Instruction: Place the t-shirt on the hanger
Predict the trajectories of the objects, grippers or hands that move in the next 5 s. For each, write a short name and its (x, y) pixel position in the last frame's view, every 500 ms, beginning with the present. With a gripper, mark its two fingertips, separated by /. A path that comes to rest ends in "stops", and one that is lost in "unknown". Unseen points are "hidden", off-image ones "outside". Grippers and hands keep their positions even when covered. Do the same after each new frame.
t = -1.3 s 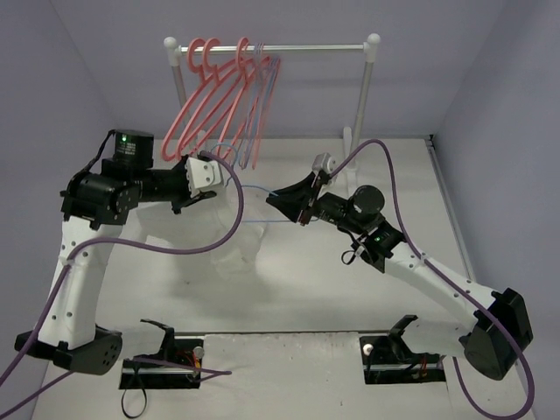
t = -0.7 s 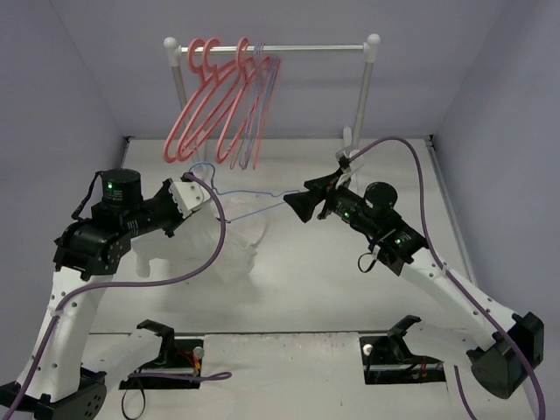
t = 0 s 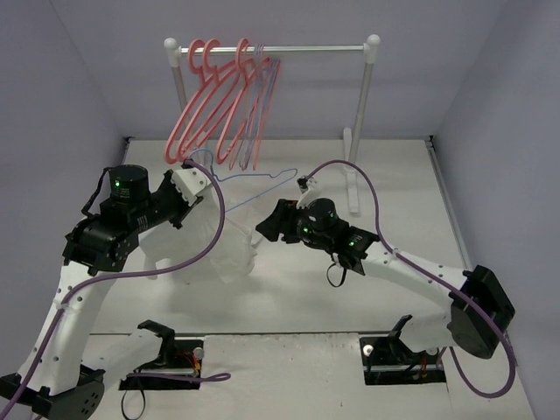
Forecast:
white t-shirt: (205, 234) (204, 234) (204, 236) (218, 243) (233, 243) (245, 223) (232, 200) (237, 219) (256, 233) (256, 237) (260, 235)
blue wire hanger: (222, 190) (223, 190) (223, 192) (224, 209) (228, 214) (238, 193) (235, 166) (246, 188) (259, 210) (255, 209) (257, 201)
robot's left gripper: (202, 196)/(202, 196) (203, 196)/(203, 196) (203, 196)/(203, 196) (202, 214)/(202, 214) (206, 222)/(206, 222) (212, 209)/(212, 209) (222, 155)/(222, 155) (230, 194)/(230, 194) (243, 214)/(243, 214) stops
robot's right gripper: (259, 227)/(273, 227) (247, 227)/(261, 228) (246, 236)/(248, 236) (283, 210)/(283, 210) (305, 197)/(305, 197) (312, 173)/(312, 173) (266, 122)/(266, 122) (257, 165)/(257, 165) (268, 189)/(277, 182) (308, 194)/(317, 180) (297, 214)/(303, 200)

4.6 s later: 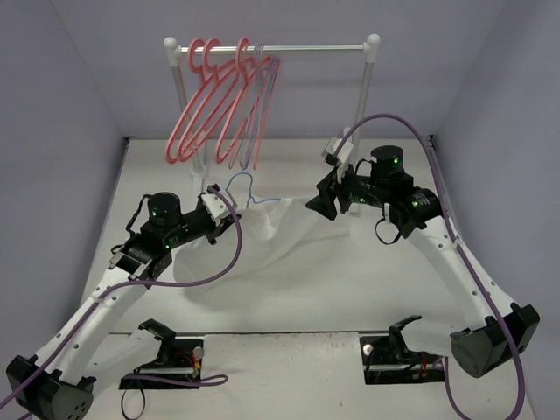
white t-shirt: (255, 237) (261, 235) (267, 233) (291, 207) (322, 176) (318, 226) (329, 195) (337, 158) (331, 152) (330, 155) (330, 158)
blue wire hanger: (255, 208) (258, 199) (261, 191) (289, 151) (322, 111) (311, 177) (340, 125) (357, 71) (351, 70) (348, 81) (345, 90)
robot's left gripper: (240, 214)/(240, 214) (243, 213)/(243, 213) (228, 195)/(233, 204) (169, 146)/(188, 159) (122, 119)/(149, 131) (154, 135)/(177, 148) (172, 141)/(192, 153) (169, 147)/(189, 154) (165, 152)/(186, 159) (150, 176)/(174, 180) (110, 183)/(141, 183)
robot's right gripper: (307, 202)/(316, 188) (295, 215)/(299, 203) (301, 205)/(301, 205) (332, 176)/(332, 176) (371, 139)/(371, 139) (348, 205)/(348, 205) (365, 192)/(365, 192) (379, 106)/(379, 106) (363, 109)/(363, 109) (345, 139)/(376, 132) (426, 144)/(471, 149)

